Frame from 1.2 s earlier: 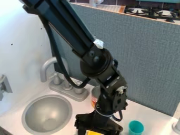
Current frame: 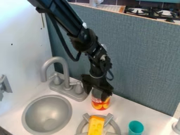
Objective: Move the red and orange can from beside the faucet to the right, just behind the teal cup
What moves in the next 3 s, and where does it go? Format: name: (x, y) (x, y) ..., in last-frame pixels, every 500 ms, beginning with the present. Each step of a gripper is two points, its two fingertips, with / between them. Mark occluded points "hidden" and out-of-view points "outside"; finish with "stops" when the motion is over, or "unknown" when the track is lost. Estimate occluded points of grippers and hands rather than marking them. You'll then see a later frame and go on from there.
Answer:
red and orange can: (101, 99) (101, 99) (101, 99) (102, 99) (116, 102) (136, 111) (144, 117)
black robot gripper: (88, 94)/(103, 101) (87, 92)/(102, 98) (87, 91)/(101, 97) (90, 92)/(104, 98) (106, 95)/(120, 101) (125, 104)/(141, 111) (130, 110)/(146, 117)

